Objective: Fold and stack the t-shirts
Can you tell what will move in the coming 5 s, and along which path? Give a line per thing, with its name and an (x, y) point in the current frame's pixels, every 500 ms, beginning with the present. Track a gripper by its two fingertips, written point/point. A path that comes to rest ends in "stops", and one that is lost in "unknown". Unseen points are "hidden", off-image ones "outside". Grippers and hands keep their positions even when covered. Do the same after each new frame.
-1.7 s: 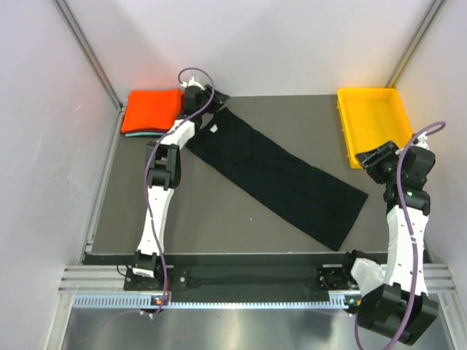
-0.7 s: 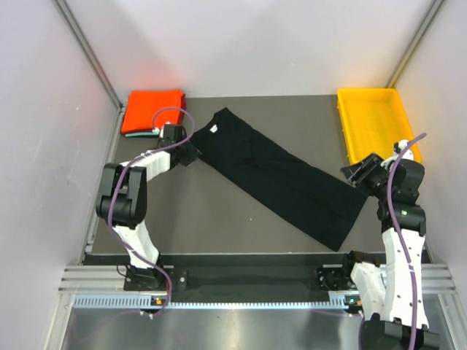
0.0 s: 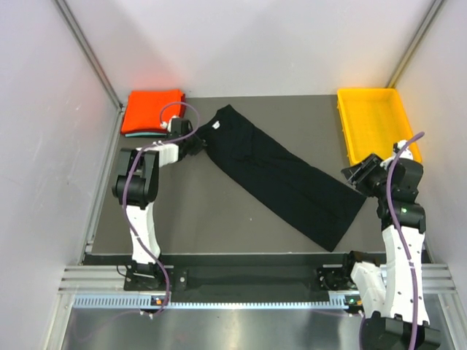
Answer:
black t-shirt: (279, 177) (279, 175) (279, 173) (279, 173) (279, 173) (279, 173) (273, 176) (262, 182) (256, 183) stops
robot's left gripper: (205, 145)/(205, 145) (209, 135)/(213, 131) (229, 167)/(237, 163) (260, 221)/(266, 219) (277, 220)/(284, 217) (286, 219)/(289, 217) (278, 224)/(278, 224) (246, 226)/(246, 226) (227, 226)/(227, 226) (215, 220)/(222, 218) (202, 165)/(209, 161)
robot's right gripper: (344, 170)/(352, 176) (345, 168)/(353, 174) (354, 168)/(364, 175) (360, 180)/(369, 189) (360, 184)/(369, 193) (359, 187)/(367, 195) (356, 187)/(365, 195) (330, 199)/(338, 204) (305, 204)/(313, 207) (295, 199)/(306, 203) (289, 183)/(300, 185)

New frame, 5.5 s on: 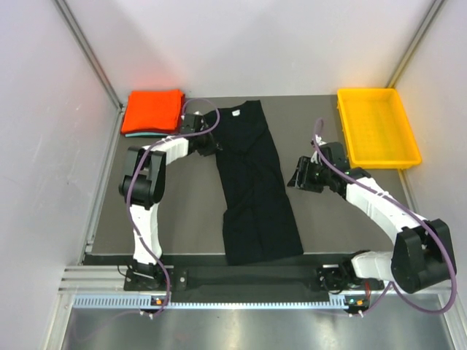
black t-shirt: (252, 184) (251, 177) stops
robot's left gripper: (217, 150)/(221, 149) (223, 133)/(223, 133) (211, 139)/(216, 136) (245, 203)/(249, 203) (248, 229)/(253, 229) (252, 229)/(257, 228) (255, 230)/(255, 230) (251, 232)/(251, 232) (244, 232)/(249, 232) (238, 233)/(244, 233) (215, 230)/(223, 230)
robot's right gripper: (288, 185)/(299, 187) (288, 177)/(299, 179) (292, 187)/(302, 189) (296, 204)/(305, 207) (290, 212)/(299, 214) (289, 212)/(298, 214) (290, 211)/(299, 214) (290, 211)/(299, 213) (287, 225)/(296, 227) (279, 240)/(284, 241) (280, 242)/(285, 243)

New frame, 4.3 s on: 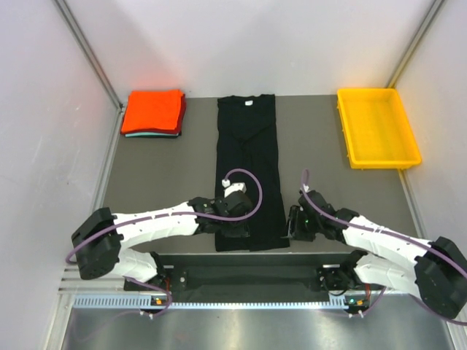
black t-shirt: (250, 174) (250, 174) (250, 174) (250, 174) (250, 174) (250, 174) (250, 174) (250, 174) (250, 174) (249, 170) (249, 158)
robot's left gripper: (243, 233)/(248, 233) (221, 225)/(229, 224) (206, 236)/(214, 235) (210, 242)/(217, 241) (212, 244)/(215, 244) (215, 246)/(218, 245) (210, 247)/(216, 246) (211, 247)/(218, 246) (216, 247)/(216, 247) (220, 236)/(220, 236) (222, 198)/(222, 198)
robot's right gripper: (282, 235)/(290, 237) (280, 242)/(281, 243) (279, 236)/(284, 238) (267, 228)/(273, 229) (270, 227)/(276, 228) (272, 224)/(278, 225) (284, 237)/(293, 239) (284, 244)/(291, 246) (288, 246)/(288, 246) (285, 235)/(285, 235) (282, 200)/(282, 200)

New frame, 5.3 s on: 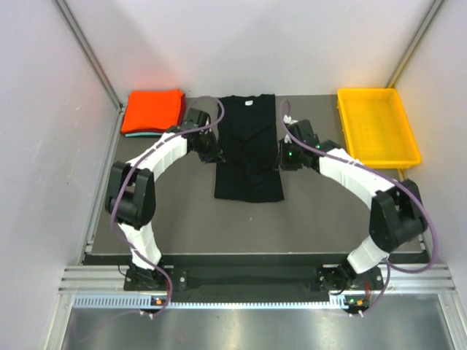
black t-shirt: (248, 149) (248, 146) (247, 142) (247, 141) (247, 141) (247, 142) (248, 143) (248, 150) (246, 159) stops
robot's left gripper: (223, 161)/(223, 161) (218, 144)/(218, 144) (218, 140)/(218, 140) (207, 140)/(212, 138) (207, 171)/(214, 167) (214, 179)/(218, 178) (217, 179)/(217, 179) (216, 189)/(216, 189) (212, 205)/(214, 204) (220, 181)/(223, 180) (224, 167)/(226, 166)
robot's right gripper: (276, 167)/(276, 167) (272, 144)/(272, 144) (273, 142)/(273, 142) (271, 140)/(281, 140) (276, 168)/(287, 168) (273, 178)/(281, 178) (277, 184)/(277, 184) (280, 190)/(280, 190) (284, 198)/(286, 198) (287, 195)/(294, 195) (286, 190)/(292, 190)

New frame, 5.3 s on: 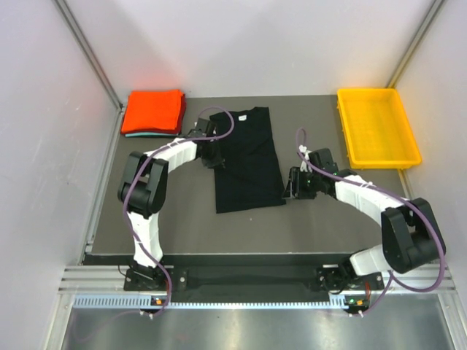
black t-shirt: (246, 160) (246, 160) (247, 163) (247, 166) (247, 166) (247, 166) (249, 167) (250, 172) stops
robot's left gripper: (221, 167)/(223, 166) (221, 165)/(223, 164) (218, 168)/(221, 167) (205, 179)/(214, 176) (208, 217)/(217, 213) (212, 218)/(219, 215) (213, 216)/(213, 216) (210, 222)/(216, 219) (217, 222)/(218, 222) (221, 219)/(221, 219) (223, 203)/(223, 203)
robot's right gripper: (283, 196)/(292, 197) (279, 198)/(288, 199) (282, 206)/(282, 206) (280, 208)/(286, 210) (279, 209)/(287, 215) (279, 210)/(283, 213) (285, 213)/(285, 213) (281, 223)/(281, 223) (282, 225)/(282, 225) (288, 224)/(288, 224) (290, 204)/(290, 204)

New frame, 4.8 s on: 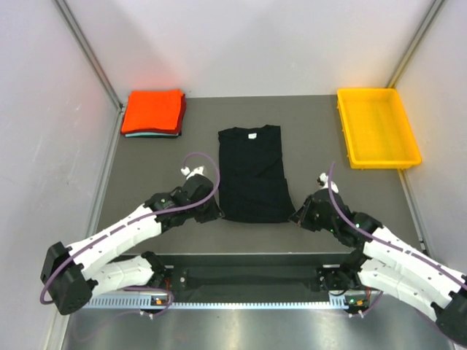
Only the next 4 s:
black t-shirt: (253, 176) (252, 165) (250, 155) (248, 145) (248, 144) (249, 146) stops
robot's left gripper: (222, 215)/(222, 215) (222, 167)/(222, 167) (222, 127)/(222, 127) (222, 125)/(224, 123) (210, 130)/(217, 127) (212, 150)/(218, 148) (217, 160)/(217, 160) (214, 138)/(219, 136) (220, 156)/(224, 155)
robot's right gripper: (291, 218)/(291, 218) (289, 169)/(289, 169) (278, 129)/(278, 129) (272, 126)/(275, 127) (277, 126)/(287, 130) (271, 152)/(282, 154) (276, 165)/(277, 166) stops

